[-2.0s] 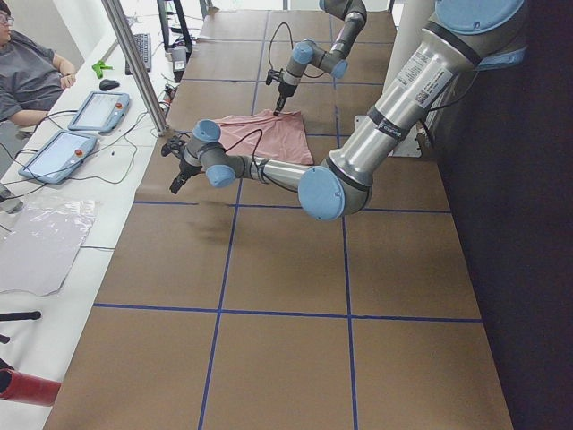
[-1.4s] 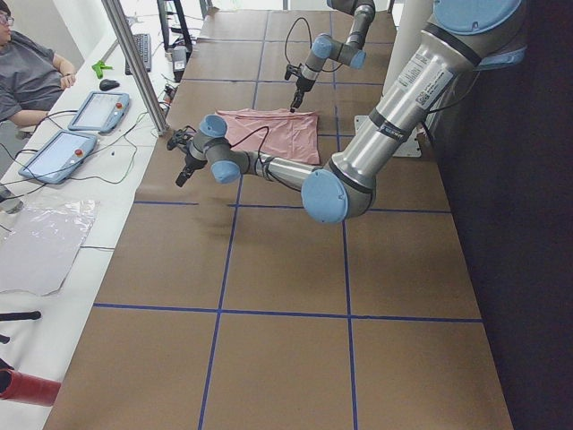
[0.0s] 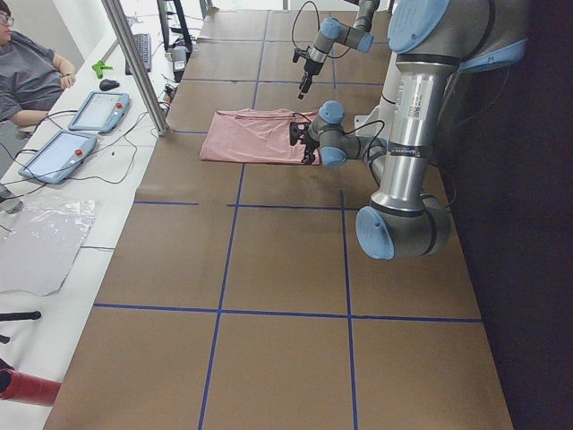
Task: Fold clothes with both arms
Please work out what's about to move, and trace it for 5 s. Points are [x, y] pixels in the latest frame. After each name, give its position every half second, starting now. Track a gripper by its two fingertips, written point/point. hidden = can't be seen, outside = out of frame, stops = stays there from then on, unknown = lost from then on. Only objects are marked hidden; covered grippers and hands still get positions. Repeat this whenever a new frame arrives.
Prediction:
robot's left gripper: [303, 162]/[303, 144] [311, 164]/[309, 154] [314, 167]/[311, 157] [316, 167]/[314, 157] [316, 166]/[315, 158] [316, 161]/[316, 160] stops
robot's right gripper: [300, 99]/[301, 90] [300, 99]/[301, 90] [300, 99]/[301, 91] [300, 99]/[301, 91] [300, 99]/[301, 91] [301, 100]/[301, 91] [302, 106]/[304, 97] [303, 115]/[307, 107] [307, 121]/[312, 113] stops

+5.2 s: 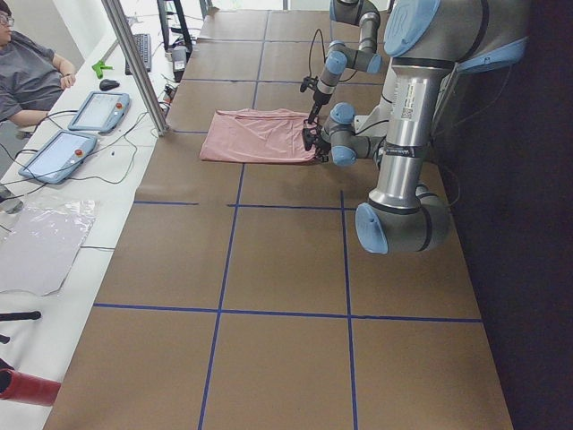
pink garment: [261, 137] [261, 137] [261, 137] [261, 137] [261, 135] [272, 134] [288, 133] [285, 135] [275, 138] [265, 142] [263, 142]
robot's left gripper: [316, 158]/[316, 158] [316, 158]/[316, 157] [316, 158]/[316, 157] [316, 157]/[316, 157] [317, 149]/[317, 149] [327, 126]/[326, 126] [336, 108]/[336, 107] [318, 110]/[318, 109] [269, 119]/[269, 119] [230, 140]/[230, 140] [225, 147]/[225, 147]
robot's right gripper: [311, 124]/[314, 117] [311, 124]/[314, 118] [312, 123]/[314, 119] [313, 121]/[313, 121] [313, 117]/[313, 116] [321, 96]/[321, 95] [330, 83]/[331, 83] [322, 85]/[322, 85] [295, 93]/[295, 93] [262, 113]/[262, 112] [256, 118]/[256, 118]

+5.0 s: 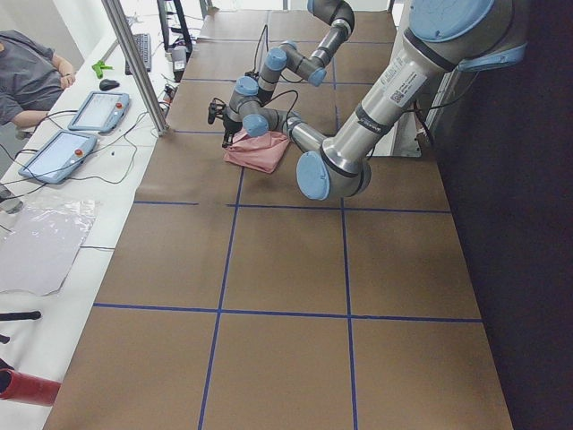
robot's left gripper: [225, 147]/[225, 147] [223, 151]/[225, 142] [222, 166]/[232, 149] [198, 212]/[217, 196] [179, 272]/[206, 253] [223, 336]/[242, 305] [250, 340]/[262, 305] [247, 334]/[259, 300] [242, 330]/[256, 296] [245, 323]/[258, 290] [247, 320]/[259, 288]
robot's right gripper: [256, 118]/[256, 118] [250, 117]/[254, 110] [246, 91]/[249, 81] [251, 45]/[248, 35] [269, 14]/[265, 5] [292, 9]/[289, 1] [298, 10]/[296, 2] stops

